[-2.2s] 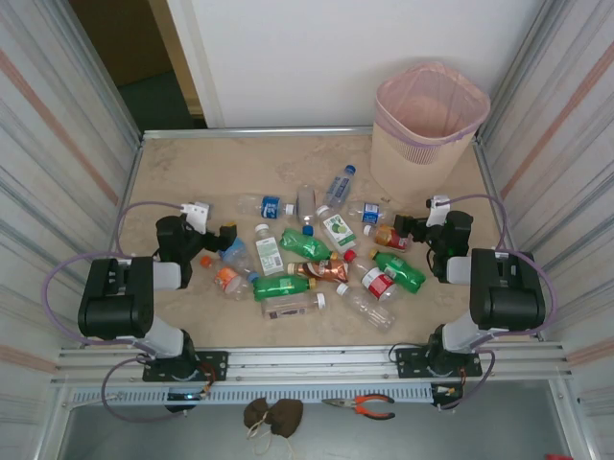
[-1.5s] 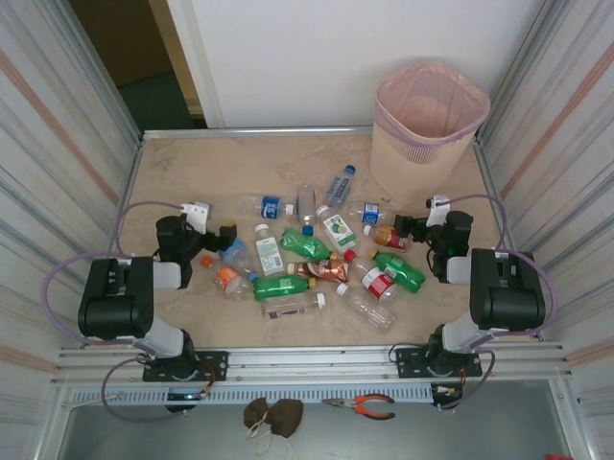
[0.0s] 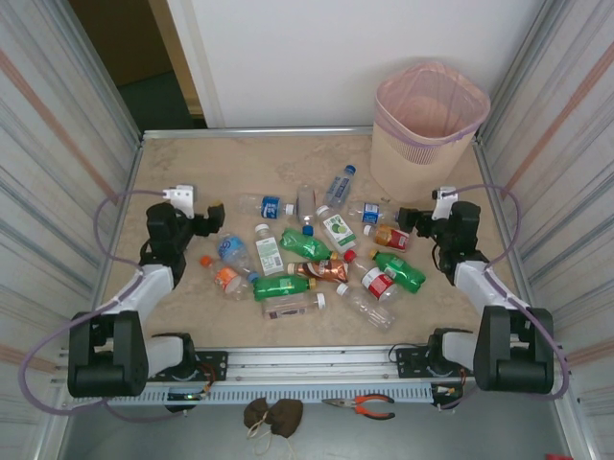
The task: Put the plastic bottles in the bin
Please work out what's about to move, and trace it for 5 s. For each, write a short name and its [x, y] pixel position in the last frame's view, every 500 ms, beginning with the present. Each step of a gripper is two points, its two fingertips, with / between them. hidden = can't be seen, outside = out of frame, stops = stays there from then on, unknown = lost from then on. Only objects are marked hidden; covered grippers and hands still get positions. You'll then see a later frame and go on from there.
clear Pepsi bottle with blue cap: hidden hidden [182, 241] [182, 241] [182, 241] [181, 238] [179, 235] [208, 205] [237, 175] [285, 194] [298, 201]
robot's left gripper: [185, 201]/[218, 204] [185, 191]/[217, 196] [196, 214]/[212, 229] [201, 222]/[210, 234] [203, 225]/[211, 236] [205, 228]/[210, 235] [200, 220]/[205, 226] [205, 168]/[213, 175] [241, 145]/[246, 152] [300, 164]/[300, 177] [314, 175]/[311, 189]
robot's right gripper: [404, 208]/[436, 207] [396, 215]/[425, 216] [396, 217]/[424, 219] [397, 218]/[424, 220] [398, 219]/[426, 221] [398, 219]/[426, 221] [397, 217]/[425, 219] [380, 202]/[406, 199] [338, 203]/[356, 181] [307, 225]/[312, 187] [296, 229]/[299, 195]

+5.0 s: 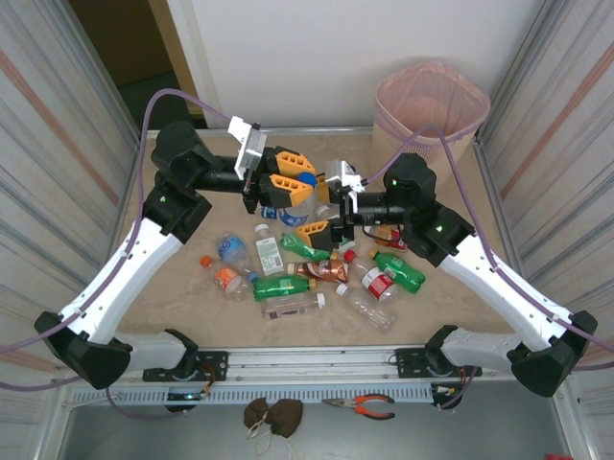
clear Pepsi bottle with blue cap: [298, 201] [298, 200] [298, 197] [351, 146] [413, 91] [424, 92] [423, 110] [422, 121] hidden hidden hidden
bin with pink liner: [426, 131] [426, 131] [426, 131] [426, 131] [426, 131] [426, 131] [426, 131] [432, 138] [446, 155] [460, 175] [455, 181]
robot's left gripper: [314, 175]/[311, 189] [314, 174]/[311, 189] [314, 166]/[310, 191] [260, 146]/[273, 187] [267, 160]/[280, 191] [264, 170]/[278, 194] [265, 179]/[279, 198] [270, 176]/[282, 194] [276, 175]/[286, 192] stops
robot's right gripper: [296, 229]/[299, 195] [295, 222]/[297, 192] [294, 216]/[295, 195] [337, 159]/[347, 145] [413, 95]/[427, 93] [417, 91]/[429, 93] [406, 124]/[417, 126] [424, 147]/[435, 148] [451, 171]/[464, 172] [433, 194]/[446, 195] [413, 191]/[426, 192]

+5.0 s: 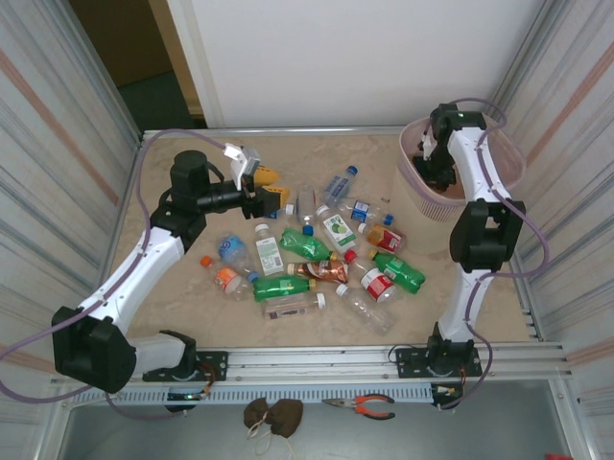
bluish water bottle with blue cap: [339, 186] [339, 186] [339, 186] [339, 186] [339, 186] [339, 186] [339, 186] [339, 178] [340, 139] [340, 121] [342, 138]
robot's left gripper: [280, 178]/[289, 193] [273, 183]/[285, 195] [270, 190]/[283, 198] [299, 177]/[313, 186] [327, 175]/[341, 186] [332, 177]/[345, 188] [333, 182]/[345, 191] [334, 182]/[343, 189] [335, 134]/[345, 141] [334, 121]/[340, 133] [342, 141]/[343, 162]
robot's right gripper: [413, 190]/[426, 192] [406, 200]/[427, 201] [411, 187]/[436, 188] [427, 175]/[456, 178] [437, 169]/[467, 175] [441, 169]/[472, 175] [440, 173]/[470, 178] [443, 169]/[473, 175] [429, 160]/[461, 164] [406, 142]/[430, 133] [364, 163]/[373, 130]

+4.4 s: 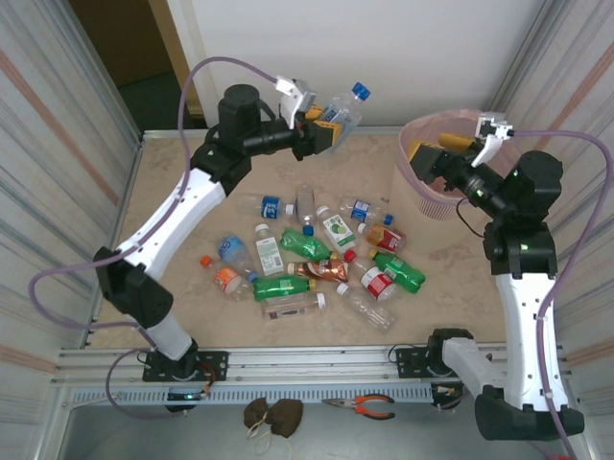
bluish water bottle with blue cap: [340, 118] [342, 134] [344, 151] [345, 162] [362, 148] [398, 133] [421, 153] [444, 172] hidden hidden hidden
robot's left gripper: [332, 118]/[340, 129] [343, 141]/[344, 160] [341, 150]/[339, 172] [340, 154]/[337, 181] [324, 157]/[326, 196] [290, 168]/[303, 193] [250, 180]/[268, 190] [239, 201]/[257, 207] [229, 225]/[249, 228] [221, 234]/[243, 233] [209, 240]/[231, 234]
robot's right gripper: [415, 142]/[440, 137] [369, 158]/[382, 128] [347, 170]/[352, 136] [342, 169]/[346, 144] [354, 159]/[362, 136] [408, 109]/[427, 100] [441, 130]/[459, 127] [434, 170]/[449, 168] [423, 208]/[437, 206] [418, 210]/[440, 208] [423, 187]/[450, 184]

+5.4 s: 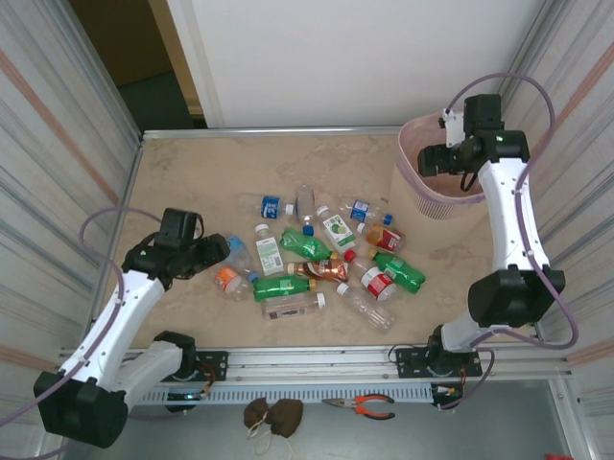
bottle with orange cap and label: [226, 279] [225, 280] [224, 282] [223, 284] [221, 284] [223, 256] [237, 217] [268, 201] [285, 194] [292, 192] [323, 164]
robot's left gripper: [203, 259]/[224, 249] [209, 281]/[230, 266] [221, 297]/[239, 280] [221, 301]/[239, 286] [220, 303]/[238, 291] [221, 268]/[238, 260] [246, 225]/[257, 231] [282, 201]/[286, 222] [303, 189]/[307, 213] [307, 191]/[311, 216] [304, 185]/[309, 219]
robot's right gripper: [426, 165]/[457, 160] [421, 154]/[455, 147] [418, 155]/[452, 147] [413, 156]/[446, 148] [409, 157]/[442, 148] [403, 152]/[437, 142] [365, 148]/[388, 137] [319, 170]/[329, 142] [294, 198]/[293, 158] [284, 196]/[283, 170] [283, 194]/[283, 169]

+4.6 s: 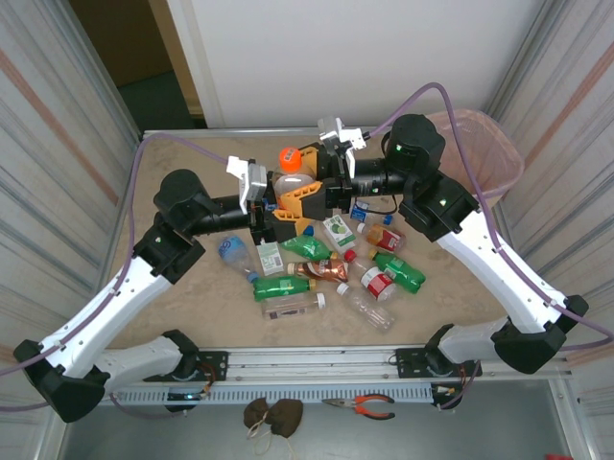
bottle with orange cap and label: [294, 192] [330, 157] [375, 128] [441, 129] [448, 163] [449, 182] hidden [449, 191] stops
robot's left gripper: [307, 191]/[311, 216] [299, 182]/[307, 219] [273, 174]/[292, 203] [249, 175]/[270, 194] [229, 183]/[254, 197] [230, 188]/[254, 198] [230, 195]/[252, 199] [226, 213]/[250, 211] [222, 230]/[245, 221] [213, 254]/[236, 241] [224, 262]/[249, 248]
robot's right gripper: [284, 196]/[283, 171] [285, 187]/[287, 163] [365, 118]/[382, 108] [429, 118]/[453, 113] [437, 163]/[458, 158] [435, 197]/[454, 193] [429, 202]/[453, 198] [432, 187]/[459, 184] [436, 167]/[465, 164] [429, 157]/[460, 154] [424, 157]/[455, 154]

